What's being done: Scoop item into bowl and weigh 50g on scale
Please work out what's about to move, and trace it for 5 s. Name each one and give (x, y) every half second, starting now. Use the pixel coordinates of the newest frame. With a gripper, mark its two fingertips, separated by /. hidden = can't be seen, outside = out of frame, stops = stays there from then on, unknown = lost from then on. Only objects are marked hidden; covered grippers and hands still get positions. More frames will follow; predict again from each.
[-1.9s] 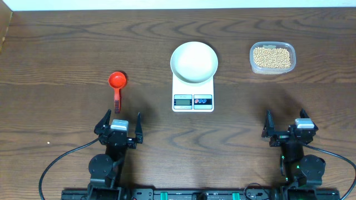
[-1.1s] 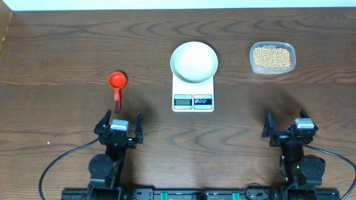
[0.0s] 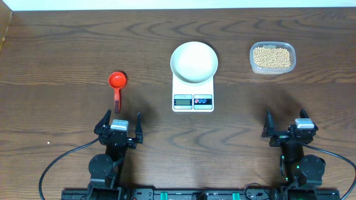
robot's left gripper: (111, 110)/(138, 114) (111, 110)/(138, 114) (111, 110)/(139, 114) (115, 110)/(141, 115) (114, 101)/(142, 107) (117, 90)/(145, 97) (116, 65)/(144, 69) (119, 64)/(143, 67) (98, 66)/(120, 66) (98, 75)/(114, 74) (106, 81)/(117, 80)

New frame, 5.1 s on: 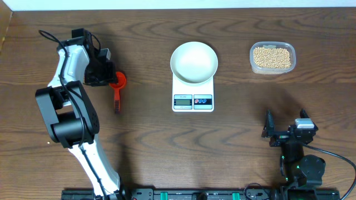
red measuring scoop: (117, 88) (117, 88) (118, 87) (118, 86) (116, 79) (112, 70) (115, 84) (127, 95) (134, 93) (145, 88) (159, 87)
robot's left gripper: (107, 82)/(117, 81) (110, 81)/(117, 81) (112, 78)/(119, 78) (112, 76)/(118, 76) (116, 76)/(116, 76) (107, 64)/(108, 64) (103, 92)/(103, 91) (117, 99)/(117, 98) (120, 97)/(121, 96) (132, 91)/(132, 90) (149, 81)/(150, 80)
robot's right gripper: (268, 112)/(299, 111) (268, 112)/(299, 111) (268, 112)/(299, 111) (268, 112)/(299, 111) (268, 112)/(299, 111) (268, 112)/(299, 111) (268, 112)/(299, 111) (267, 112)/(299, 111) (253, 116)/(276, 110) (253, 101)/(273, 90) (226, 87)/(234, 82)

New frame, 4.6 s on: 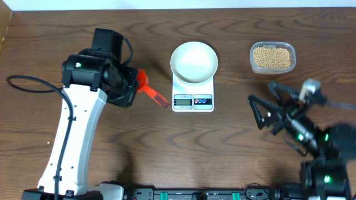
red measuring scoop: (147, 87) (162, 87) (178, 87) (186, 87) (186, 86) (187, 86) (186, 87) (186, 87) (187, 87) (190, 87) (207, 82)
robot's left gripper: (135, 89)/(136, 88) (150, 81)/(150, 80) (165, 87)/(166, 86) (173, 89)/(173, 88) (174, 89)/(174, 88) (175, 91)/(175, 90) (175, 91)/(175, 90) (175, 91)/(175, 90) (174, 94)/(175, 89) (169, 105)/(178, 80) (155, 97)/(175, 80)
robot's right gripper: (249, 95)/(267, 83) (219, 90)/(226, 85) (212, 86)/(221, 88) (208, 89)/(213, 91) (197, 91)/(201, 93) (192, 93)/(195, 94) (193, 91)/(196, 92) (194, 91)/(195, 92) (194, 92)/(194, 92) (198, 92)/(198, 92) (217, 90)/(217, 90)

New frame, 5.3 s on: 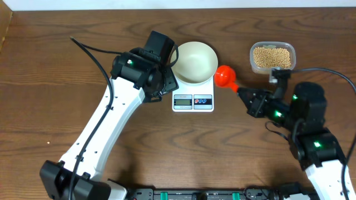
red measuring scoop: (230, 81) (253, 80) (273, 77) (277, 76) (275, 75) (272, 73) (270, 71) (271, 71) (273, 77) (277, 78) (278, 78)
robot's left gripper: (153, 90)/(171, 83) (140, 86)/(161, 81) (130, 93)/(160, 87) (147, 94)/(169, 93) (177, 96)/(178, 97) (191, 99)/(192, 99) (184, 104)/(185, 104) (185, 103)/(186, 103) (186, 102)/(187, 102) (192, 98)/(193, 98) (195, 100)/(196, 100)
robot's right gripper: (239, 90)/(239, 90) (260, 92)/(260, 92) (287, 86)/(287, 86) (283, 82)/(283, 82) (282, 82)/(282, 82) (280, 80)/(280, 80) (277, 76)/(277, 76) (276, 76)/(276, 76) (279, 82)/(279, 82) (283, 82)/(283, 82) (283, 82)/(283, 82)

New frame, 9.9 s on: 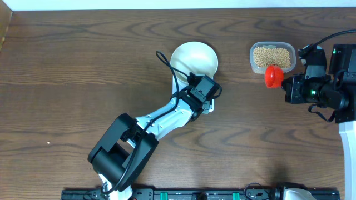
red measuring scoop: (278, 79) (278, 79) (278, 79) (278, 79) (278, 79) (278, 79) (279, 67) (282, 51) (282, 53) (281, 61) (281, 60)
robot's left gripper: (196, 99)/(197, 99) (196, 98)/(197, 98) (196, 98)/(197, 98) (196, 99)/(196, 99) (195, 101)/(196, 101) (193, 101)/(194, 101) (150, 71)/(151, 71) (106, 49)/(107, 49) (130, 50)/(131, 49) (172, 85)/(173, 85) (186, 100)/(186, 100)
robot's right gripper: (283, 83)/(283, 83) (283, 83)/(283, 83) (283, 83)/(283, 83) (283, 83)/(283, 83) (283, 84)/(283, 84) (283, 84)/(283, 84) (285, 73)/(285, 73) (284, 52)/(284, 52) (291, 51)/(291, 51) (284, 66)/(284, 66) (284, 63)/(284, 63)

